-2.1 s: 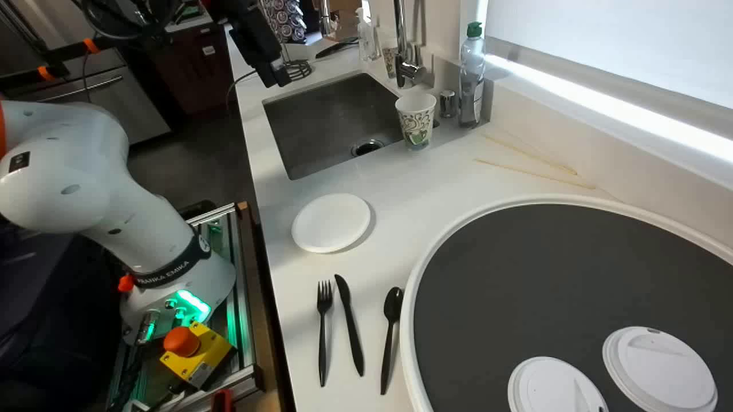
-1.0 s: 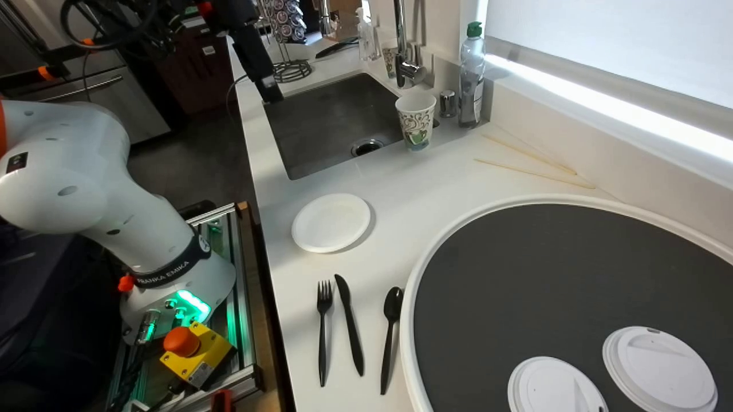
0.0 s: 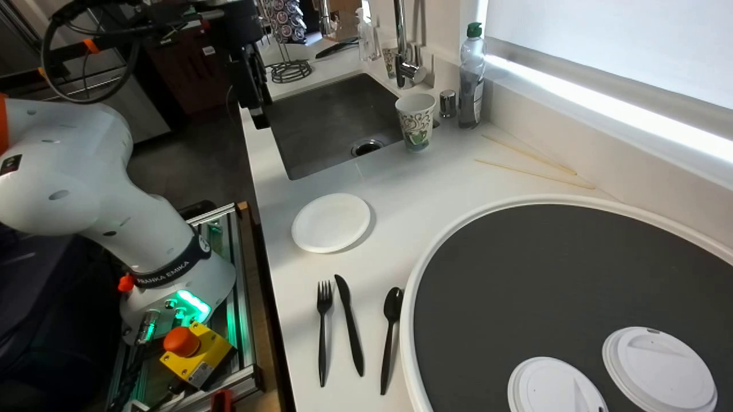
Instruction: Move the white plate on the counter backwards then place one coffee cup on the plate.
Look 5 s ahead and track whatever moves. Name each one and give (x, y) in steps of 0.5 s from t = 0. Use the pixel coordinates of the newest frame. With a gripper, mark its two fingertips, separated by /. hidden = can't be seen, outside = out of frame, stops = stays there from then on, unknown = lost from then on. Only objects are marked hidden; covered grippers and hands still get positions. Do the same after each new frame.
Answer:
gripper: (265, 128)/(267, 108) (266, 129)/(269, 110) (297, 120)/(298, 100) (324, 131)/(323, 110) (329, 151)/(328, 129) (329, 156)/(329, 133) (354, 160)/(351, 138) (359, 194)/(355, 170) (350, 216)/(346, 198) (342, 219)/(341, 218) (337, 224)/(337, 223)

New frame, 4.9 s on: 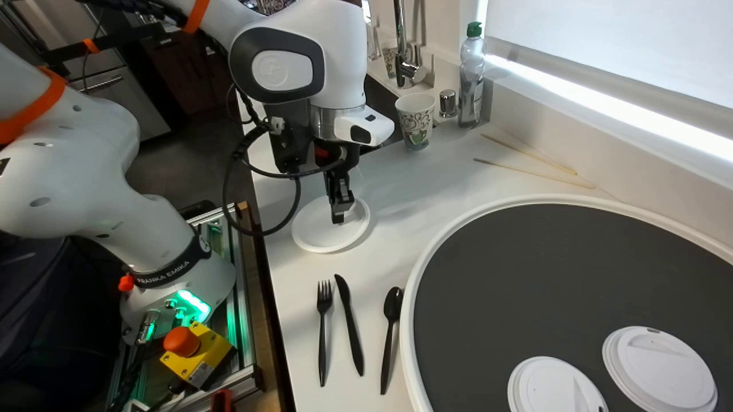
small white plate: (331, 223) (332, 222) (339, 215) (354, 207) (370, 198) (384, 193) (392, 191) (399, 190) stops
gripper: (338, 222)/(338, 222) (337, 223)/(337, 222) (341, 216)/(341, 216) (358, 208)/(358, 208) (374, 199)/(374, 199) (388, 194)/(388, 194) (402, 191)/(402, 191) (413, 185)/(413, 185) (414, 173)/(411, 165) (402, 152)/(399, 132) (396, 137)/(396, 113)

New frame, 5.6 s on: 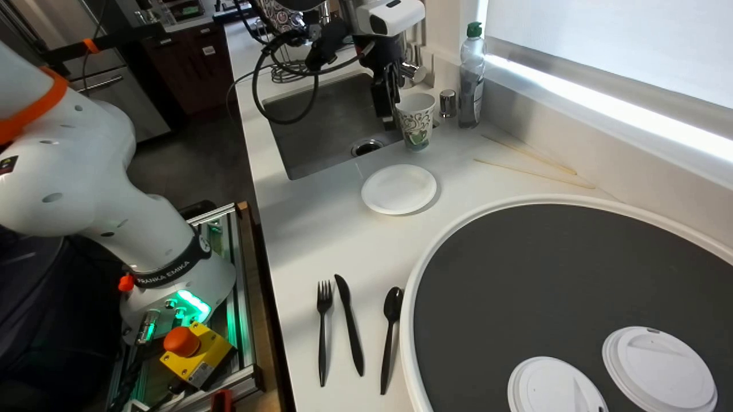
patterned paper coffee cup: (416, 120) (416, 120) (416, 120) (421, 118) (425, 115) (427, 121) (419, 132) (402, 144) (394, 152) (393, 157) (395, 161)
gripper: (392, 130)/(394, 105) (404, 128)/(409, 102) (415, 129)/(419, 112) (420, 121)/(420, 119) (422, 117)/(423, 116) (431, 118)/(432, 117) (422, 131)/(422, 130) (407, 144)/(407, 143) (399, 155)/(398, 154) (398, 158)/(397, 157) (402, 168)/(399, 159)

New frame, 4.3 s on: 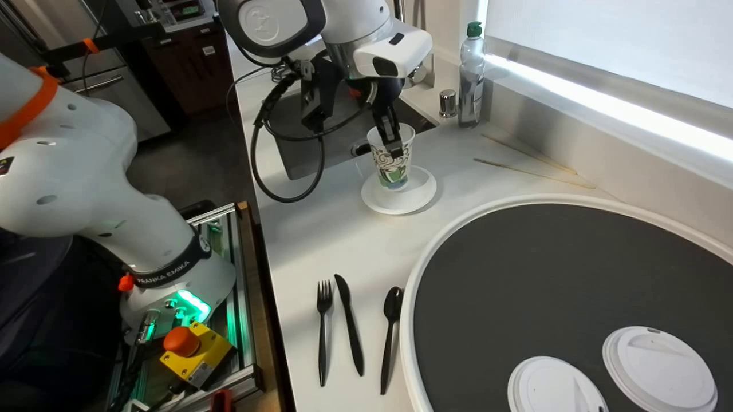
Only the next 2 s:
gripper: (397, 157)/(397, 155) (400, 163)/(400, 161) (405, 168)/(400, 147) (408, 152)/(397, 121) (390, 140)/(375, 111)

